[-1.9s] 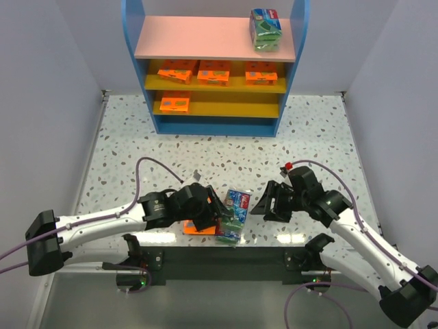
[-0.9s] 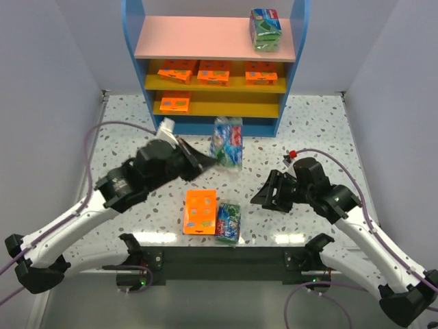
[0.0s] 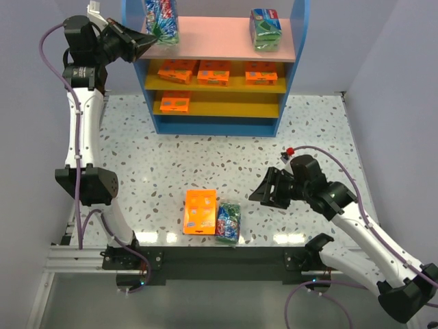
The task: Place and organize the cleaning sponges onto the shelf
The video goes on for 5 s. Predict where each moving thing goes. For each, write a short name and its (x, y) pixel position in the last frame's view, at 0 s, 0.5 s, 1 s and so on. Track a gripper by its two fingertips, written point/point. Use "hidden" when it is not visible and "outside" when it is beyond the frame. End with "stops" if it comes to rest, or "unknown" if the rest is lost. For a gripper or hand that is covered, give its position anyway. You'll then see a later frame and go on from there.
green sponge pack: (162, 19) (164, 31) stops
green sponge pack: (229, 223) (229, 223) (229, 223) (229, 223) (229, 223) (229, 222) (235, 222) (240, 223) stops
orange sponge box: (200, 212) (200, 212) (200, 212) (200, 212) (200, 212) (201, 212) (208, 208) (213, 174) (218, 129) (226, 114) (226, 116)
robot's left gripper: (156, 37)/(156, 37) (150, 43)/(152, 37) (140, 45)/(143, 27) (158, 155)/(166, 143) (176, 208)/(187, 198) (181, 230)/(193, 220) (202, 225)/(202, 224) (208, 197)/(208, 197) (213, 150)/(213, 150) (219, 130)/(219, 130) (216, 131)/(216, 131)
robot's right gripper: (250, 198)/(261, 202) (248, 196)/(259, 201) (248, 196)/(259, 200) (247, 203)/(260, 208) (243, 219)/(256, 223) (242, 218)/(255, 222) (241, 216)/(253, 220) (243, 213)/(254, 217) (248, 213)/(259, 217) (254, 215)/(265, 219) (257, 217)/(268, 221)

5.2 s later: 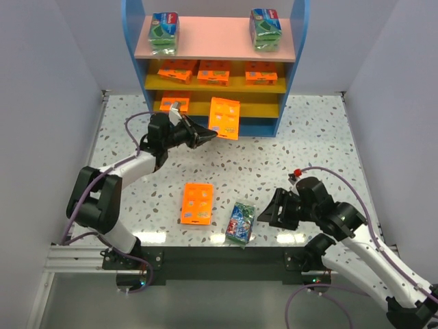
orange sponge box: (224, 118) (221, 105) (218, 97) (217, 99) (216, 101) (217, 102) (216, 101) (213, 98) stops
robot's left gripper: (216, 133)/(216, 133) (215, 113)/(215, 113) (212, 104)/(212, 104) (211, 106)/(212, 101) (200, 116)/(202, 107) (199, 112)/(200, 104) (202, 104)/(202, 104) (199, 100)/(199, 100) (202, 98)/(201, 92) (199, 119)/(201, 104) (182, 160)/(193, 151)
robot's right gripper: (258, 218)/(269, 223) (259, 219)/(270, 223) (259, 218)/(271, 223) (259, 217)/(270, 221) (257, 216)/(269, 221) (255, 215)/(267, 219) (254, 214)/(265, 218) (254, 215)/(265, 219) (255, 216)/(267, 221) (254, 217)/(267, 222) (251, 180)/(259, 186)

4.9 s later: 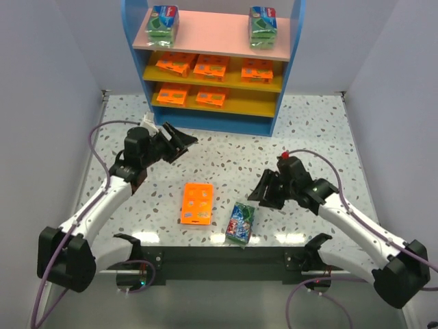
green sponge pack: (240, 223) (240, 223) (240, 223) (240, 223) (240, 223) (240, 223) (232, 216) (226, 181) stops
robot's left gripper: (187, 148)/(196, 139) (176, 184)/(188, 177) (176, 195)/(187, 189) (175, 198)/(186, 194) (175, 199)/(187, 194) (177, 202)/(188, 196) (174, 206)/(186, 201) stops
robot's right gripper: (249, 198)/(259, 203) (269, 143)/(269, 144) (269, 102)/(269, 102) (271, 92)/(271, 92) (255, 141)/(256, 142) (248, 228)/(261, 229) (234, 221)/(244, 221) (230, 158)/(243, 155) (241, 187)/(255, 189) (231, 193)/(241, 207) (226, 188)/(231, 200)

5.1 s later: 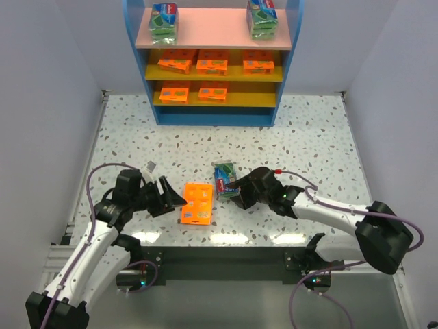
green sponge pack: (226, 181) (226, 181) (224, 178) (221, 162) (213, 69) (202, 22) (208, 25) (213, 21) stops
robot's left gripper: (174, 208)/(186, 202) (174, 211)/(185, 205) (174, 212)/(185, 206) (173, 205)/(185, 199) (172, 205)/(184, 199) (170, 207)/(182, 202) (167, 212)/(179, 206) (165, 214)/(176, 208) (165, 213)/(176, 207) (173, 215)/(173, 215) (180, 211)/(180, 211)
robot's right gripper: (226, 186)/(231, 198) (226, 189)/(232, 202) (228, 189)/(228, 189) (225, 161)/(225, 161) (221, 71)/(221, 71) (204, 23)/(204, 23) (213, 25)/(213, 26) (214, 26)/(214, 26) (207, 27)/(211, 37) (223, 139)/(225, 141) (247, 204)/(250, 206)

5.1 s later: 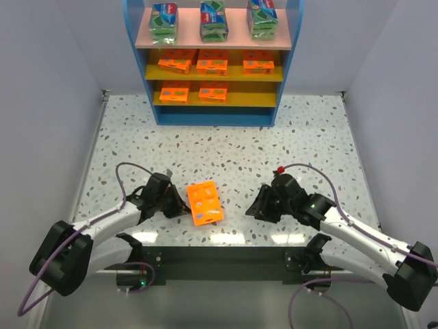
orange sponge box: (205, 203) (210, 197) (218, 181) (243, 144) (255, 118) (258, 101) (257, 97) (251, 93) stops
robot's left gripper: (189, 210)/(189, 210) (206, 210)/(206, 210) (202, 208)/(202, 208) (185, 188)/(185, 188) (179, 196)/(179, 196) (174, 201)/(174, 201) (171, 205)/(171, 205) (166, 207)/(166, 207) (161, 210)/(171, 200) (160, 196)/(178, 184) (161, 155)/(184, 150)
robot's right gripper: (246, 213)/(254, 216) (233, 210)/(242, 216) (225, 202)/(225, 202) (253, 148)/(253, 148) (260, 126)/(260, 126) (263, 108)/(263, 108) (259, 101)/(259, 101) (253, 99)/(253, 100) (252, 88)/(251, 104) (246, 125)/(251, 139) (257, 185)/(271, 192)

